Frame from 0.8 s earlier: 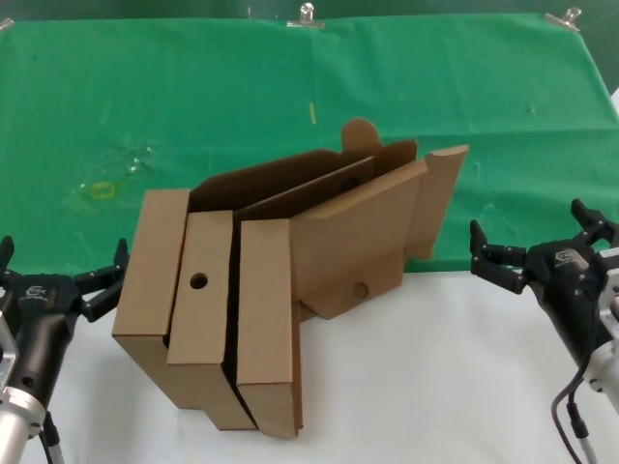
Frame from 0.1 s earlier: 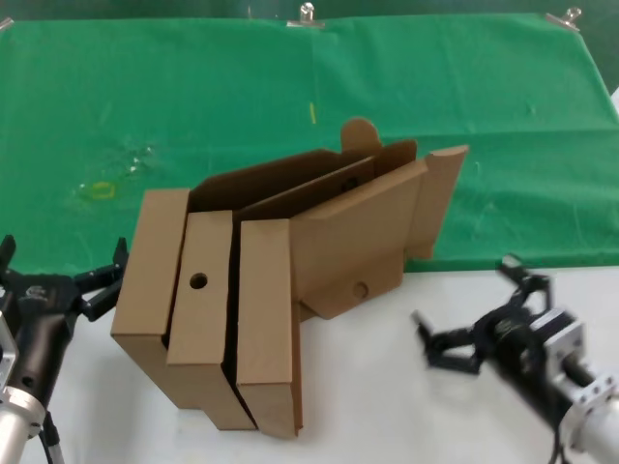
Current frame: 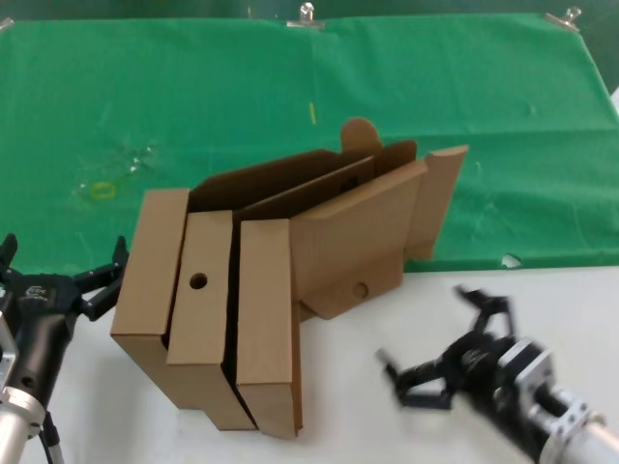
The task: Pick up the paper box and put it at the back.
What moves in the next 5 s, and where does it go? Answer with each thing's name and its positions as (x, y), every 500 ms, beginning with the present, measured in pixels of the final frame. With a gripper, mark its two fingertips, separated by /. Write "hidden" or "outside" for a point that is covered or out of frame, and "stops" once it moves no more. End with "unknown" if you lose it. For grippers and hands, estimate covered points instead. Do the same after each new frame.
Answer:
brown cardboard box with open lid: (324, 274) (324, 274) (324, 274) (324, 274) (325, 272) (378, 257) (489, 208) (562, 150) (536, 159) (525, 184) (525, 184)
robot's left gripper: (5, 242)/(113, 240) (17, 237)/(105, 235) (37, 231)/(91, 230) (56, 227)/(74, 227) stops
robot's right gripper: (383, 353)/(456, 291) outside/(311, 375) outside/(289, 379) (255, 445)/(273, 393) (255, 421)/(262, 401) (296, 425)/(298, 416) (475, 350)/(477, 343) (561, 273)/(563, 267) (549, 276)/(550, 270) (540, 272)/(544, 250) (511, 276)/(527, 230)

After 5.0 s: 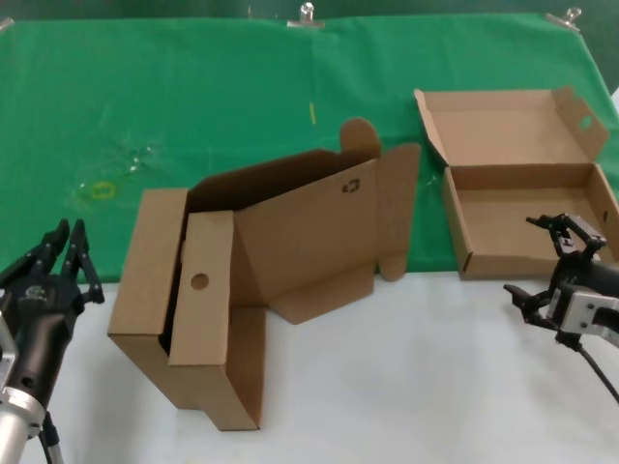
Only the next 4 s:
robot's left gripper: (60, 227)/(71, 227) (51, 228)/(79, 227) (26, 234)/(99, 232) (11, 240)/(110, 237) (4, 243)/(114, 240) stops
robot's right gripper: (511, 276)/(527, 230) (482, 275)/(528, 203) (465, 260)/(536, 191) (461, 242)/(549, 189) (469, 228)/(565, 198) (474, 225)/(572, 204) stops

